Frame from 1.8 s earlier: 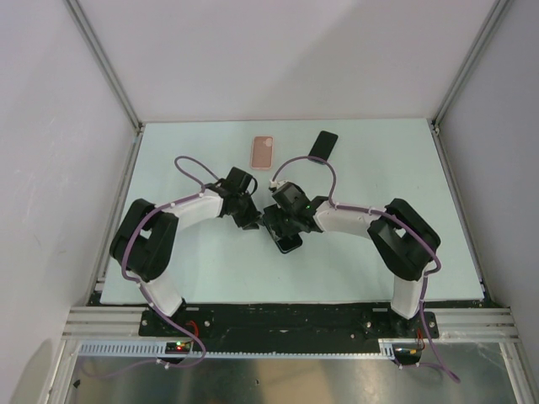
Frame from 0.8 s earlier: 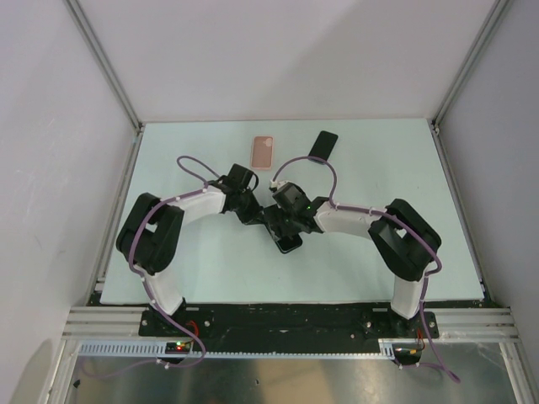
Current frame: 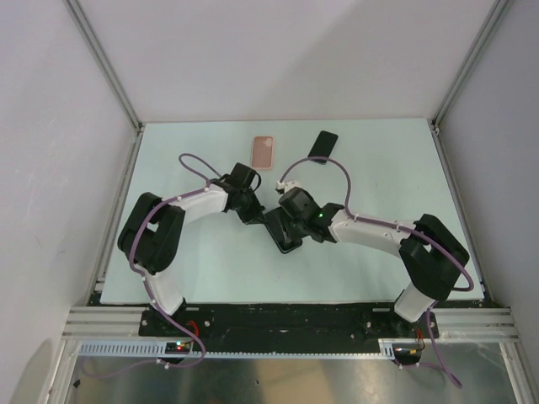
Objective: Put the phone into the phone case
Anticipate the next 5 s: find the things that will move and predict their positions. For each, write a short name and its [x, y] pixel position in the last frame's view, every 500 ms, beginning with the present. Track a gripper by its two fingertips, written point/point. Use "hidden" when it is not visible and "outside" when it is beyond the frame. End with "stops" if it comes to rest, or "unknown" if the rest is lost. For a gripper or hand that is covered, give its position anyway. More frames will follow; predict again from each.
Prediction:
robot's right gripper: [284, 234]/[295, 230] [281, 252]/[285, 250] [284, 252]/[287, 250] [280, 250]/[282, 248] [279, 251]/[280, 249] [279, 250]/[281, 249] stops

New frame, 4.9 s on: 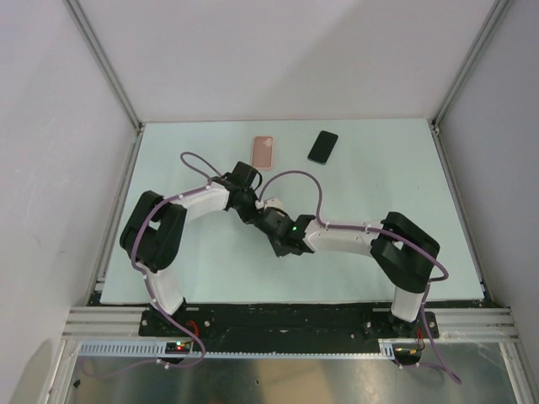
robot's left gripper: [264, 221]/[264, 221] [262, 219]/[263, 219] [259, 215]/[261, 214] [261, 217]/[263, 216] [260, 216]/[263, 215] [257, 218]/[261, 216] [257, 221]/[260, 219] [257, 223]/[260, 221] [258, 221]/[260, 220] [253, 217]/[257, 215] [227, 204]/[231, 201]
robot's right gripper: [281, 247]/[282, 247] [279, 244]/[279, 243] [281, 243]/[282, 243] [283, 242]/[284, 242] [283, 242]/[283, 242] [281, 242]/[281, 242] [279, 241]/[279, 241] [279, 241]/[279, 241] [277, 236]/[277, 236] [277, 218]/[298, 213] [273, 231]/[295, 219]

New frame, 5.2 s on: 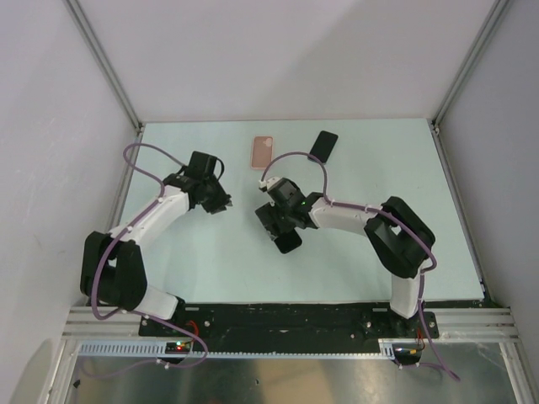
black phone in black case: [281, 231] [281, 231] [298, 228] [337, 224] [349, 224] stops
robot's left gripper: [226, 207]/[230, 204] [227, 207]/[231, 205] [227, 212]/[231, 210] [232, 214]/[236, 212] [234, 213]/[239, 210] [236, 194]/[247, 188] [238, 162]/[248, 158] [241, 168]/[250, 165] [243, 168]/[251, 165] [246, 169]/[253, 166] [250, 168]/[250, 168]
robot's right gripper: [270, 233]/[291, 219] [270, 232]/[290, 219] [283, 227]/[300, 220] [334, 221]/[354, 220] [338, 219]/[360, 219] [337, 212]/[364, 212] [333, 186]/[361, 189] [329, 186]/[357, 190] [326, 186]/[353, 189] stops

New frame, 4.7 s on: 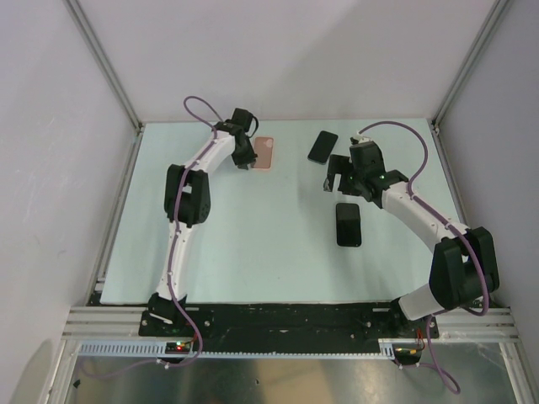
pink phone case: [263, 153] [261, 163] [258, 172] [256, 182] [256, 182] [254, 186] [251, 197] [260, 209] stops
robot's left gripper: [248, 168]/[251, 167] [249, 169]/[249, 169] [240, 205]/[240, 205] [235, 214]/[244, 208] [234, 193]/[242, 190] [239, 194]/[240, 194] [250, 215]/[250, 215] [255, 238]/[266, 223] [233, 221]/[256, 203] [223, 217]/[248, 204] [222, 216]/[247, 204]
robot's right gripper: [326, 185]/[352, 189] [326, 186]/[352, 190] [321, 188]/[347, 192] [303, 193]/[330, 195] [301, 194]/[328, 195] [303, 197]/[329, 197] [301, 198]/[328, 198] [303, 195]/[330, 196] [304, 152]/[328, 159] [309, 151]/[332, 158] [309, 154]/[331, 161]

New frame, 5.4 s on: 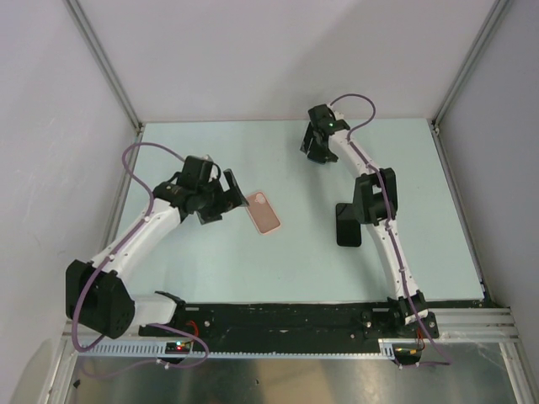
robot's left gripper: [222, 216]/[247, 204] [225, 213]/[250, 201] [232, 202]/[255, 190] [282, 141]/[283, 141] [300, 145]/[300, 145] [309, 149]/[309, 149] [304, 148]/[304, 148] [303, 149]/[303, 149] [308, 153]/[308, 153] [308, 157]/[308, 157] [321, 176]/[321, 176]
robot's right gripper: [309, 153]/[330, 160] [313, 155]/[329, 160] [322, 171]/[330, 173] [338, 174]/[338, 174] [329, 159]/[329, 159] [329, 159]/[329, 159] [330, 160]/[330, 160] [331, 160]/[331, 160] [330, 160]/[330, 160] [330, 161]/[330, 161] [329, 173]/[329, 173]

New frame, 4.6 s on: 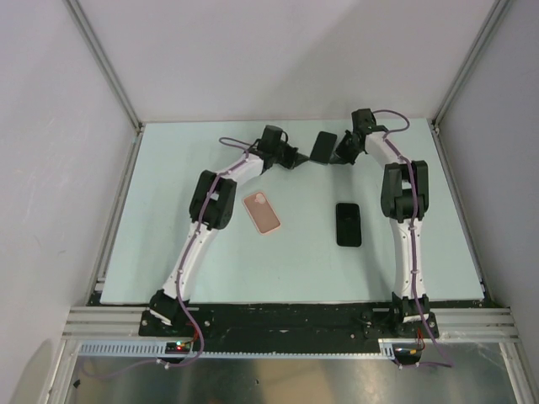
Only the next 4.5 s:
robot's left gripper: [309, 159]/[309, 159] [319, 181]/[319, 181] [301, 146]/[301, 146] [305, 155]/[305, 155] [309, 155]/[309, 155] [311, 156]/[311, 156] [312, 157]/[312, 157] [328, 176]/[328, 176] [301, 177]/[301, 177] [280, 177]/[280, 177]
robot's right gripper: [331, 163]/[331, 163] [330, 175]/[330, 175] [337, 168]/[337, 168] [336, 161]/[336, 161] [334, 160]/[334, 160] [333, 160]/[333, 160] [334, 163]/[334, 163] [335, 171]/[335, 171] [328, 165]/[349, 172] [319, 149]/[343, 151]

